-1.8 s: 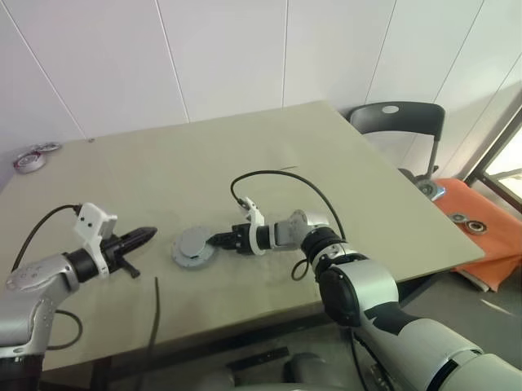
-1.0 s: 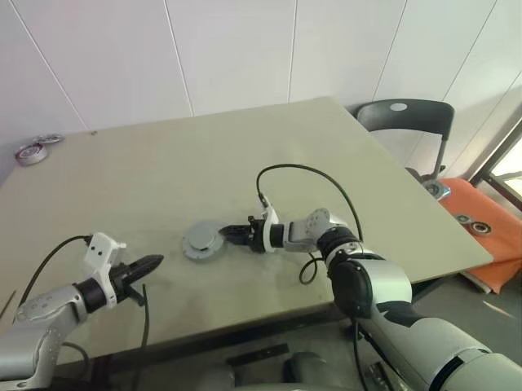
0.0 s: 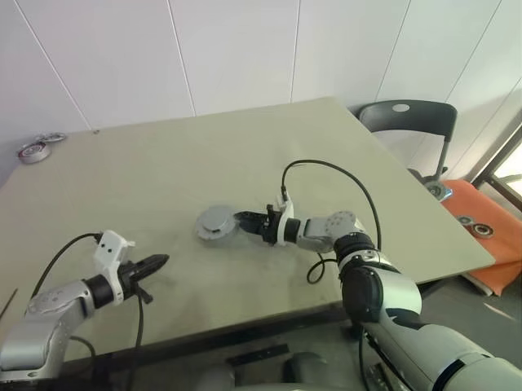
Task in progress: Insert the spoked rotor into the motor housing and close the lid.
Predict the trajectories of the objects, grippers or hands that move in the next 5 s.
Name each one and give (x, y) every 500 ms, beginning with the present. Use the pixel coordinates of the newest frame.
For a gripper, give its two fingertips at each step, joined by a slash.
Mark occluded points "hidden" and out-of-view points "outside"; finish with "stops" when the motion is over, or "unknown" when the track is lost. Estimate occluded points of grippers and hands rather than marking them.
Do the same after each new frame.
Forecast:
grey motor housing with lid: (217, 226) (211, 211) (213, 253) (203, 257) (198, 259) (196, 259) (198, 259) (199, 253) (184, 238) stops
left gripper: (170, 256)/(168, 259) (178, 236)/(176, 239) (181, 234)/(179, 238) (179, 236)/(177, 239) (172, 240)/(171, 244) (171, 251)/(169, 254) (162, 259)/(160, 262) (155, 261)/(153, 264) (157, 260)/(156, 263) (157, 257)/(156, 260) (143, 267)/(141, 270)
right gripper: (233, 215)/(238, 223) (232, 201)/(235, 212) (232, 195)/(232, 204) (232, 201)/(233, 209) (239, 229)/(240, 233) (232, 254)/(233, 256) (212, 270)/(213, 272) (199, 272)/(201, 274) (197, 260)/(198, 261) (194, 249)/(197, 252) (189, 248)/(200, 230)

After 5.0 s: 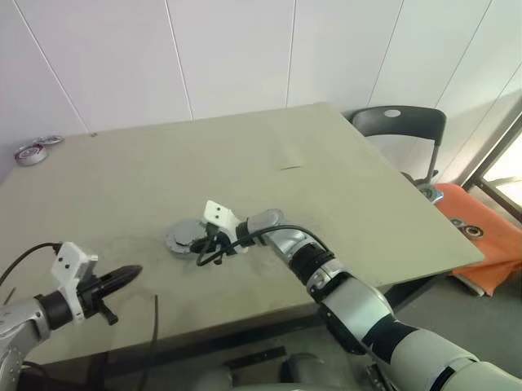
grey motor housing with lid: (188, 239) (187, 239) (187, 239) (187, 239) (185, 239) (186, 238) (190, 237) (196, 236) (204, 242) (211, 250) (217, 258)
left gripper: (143, 267)/(141, 270) (123, 261)/(122, 265) (127, 262)/(125, 265) (129, 262)/(128, 265) (135, 245)/(134, 248) (154, 221)/(153, 224) (172, 206)/(171, 209) (188, 207)/(186, 211) (202, 214)/(200, 218) (210, 223)/(208, 227) (216, 230)/(214, 233)
right gripper: (189, 248)/(200, 230) (194, 221)/(198, 209) (194, 228)/(201, 209) (193, 235)/(204, 210) (193, 232)/(203, 211) (196, 221)/(203, 212) (199, 214)/(204, 211) (201, 214)/(206, 210) (204, 215)/(209, 212) stops

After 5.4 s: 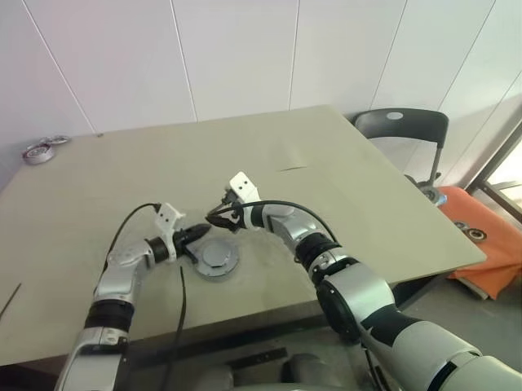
grey motor housing with lid: (215, 259) (210, 261) (212, 261) (212, 260) (212, 260) (211, 261) (210, 262) stops
left gripper: (211, 226)/(210, 229) (188, 244)/(187, 247) (184, 253)/(183, 256) (179, 257)/(178, 260) (178, 253)/(176, 256) (178, 253)/(176, 256) (177, 256)/(175, 259) (192, 243)/(190, 247) (208, 246)/(206, 250) (214, 252)/(212, 256) (216, 253)/(215, 257)
right gripper: (205, 218)/(210, 213) (204, 222)/(210, 218) (208, 247)/(214, 227) (210, 261)/(215, 234) (209, 263)/(212, 235) (208, 267)/(211, 239) (206, 269)/(209, 242) stops

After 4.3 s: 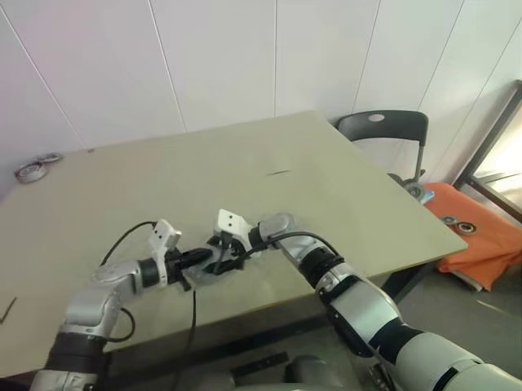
right gripper: (202, 270)/(206, 243) (204, 270)/(207, 244) (206, 270)/(209, 244) (206, 270)/(211, 244) (207, 270)/(211, 244) (207, 270)/(212, 244) (207, 270)/(212, 243) (205, 271)/(210, 244) (203, 271)/(208, 245) (206, 270)/(212, 246) (212, 265)/(219, 244)

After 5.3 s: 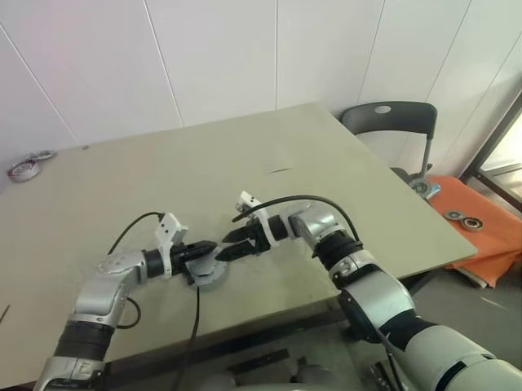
grey motor housing with lid: (205, 270) (202, 270) (203, 270) (201, 270) (199, 270) (196, 272) (192, 275) (188, 276) stops
left gripper: (218, 244)/(215, 248) (207, 259)/(205, 262) (206, 259)/(204, 263) (205, 260)/(203, 263) (203, 260)/(201, 264) (202, 260)/(200, 264) (201, 260)/(199, 264) (196, 263)/(194, 266) (193, 264)/(191, 268) stops
right gripper: (214, 258)/(222, 240) (220, 255)/(230, 238) (223, 253)/(226, 250) (219, 276)/(223, 273) (209, 271)/(215, 271) (200, 266)/(216, 272) (199, 268)/(214, 274) (198, 266)/(210, 274) (202, 273)/(209, 276) (204, 273)/(208, 275) (204, 269)/(209, 273)

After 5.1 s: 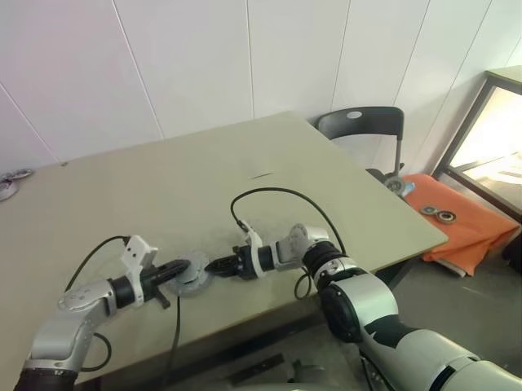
grey motor housing with lid: (188, 274) (188, 274) (185, 271) (186, 267) (188, 262) (194, 257) (185, 265) (186, 265) (189, 262) (196, 258) (200, 256)
left gripper: (191, 261)/(189, 265) (190, 261)/(188, 265) (180, 264)/(179, 268) (166, 277)/(165, 280) (171, 290)/(170, 293) (172, 289)/(170, 293) (171, 285)/(170, 288) (172, 284)/(170, 288) (174, 277)/(173, 281) (178, 264)/(178, 270) (181, 258)/(182, 264)
right gripper: (204, 269)/(209, 272) (204, 268)/(208, 271) (202, 265)/(207, 268) (201, 257)/(207, 261) (202, 250)/(208, 253) (209, 239)/(214, 246) (201, 253)/(207, 257) (202, 257)/(208, 261) (203, 260)/(210, 264) (206, 263)/(213, 268) (207, 266)/(215, 270)

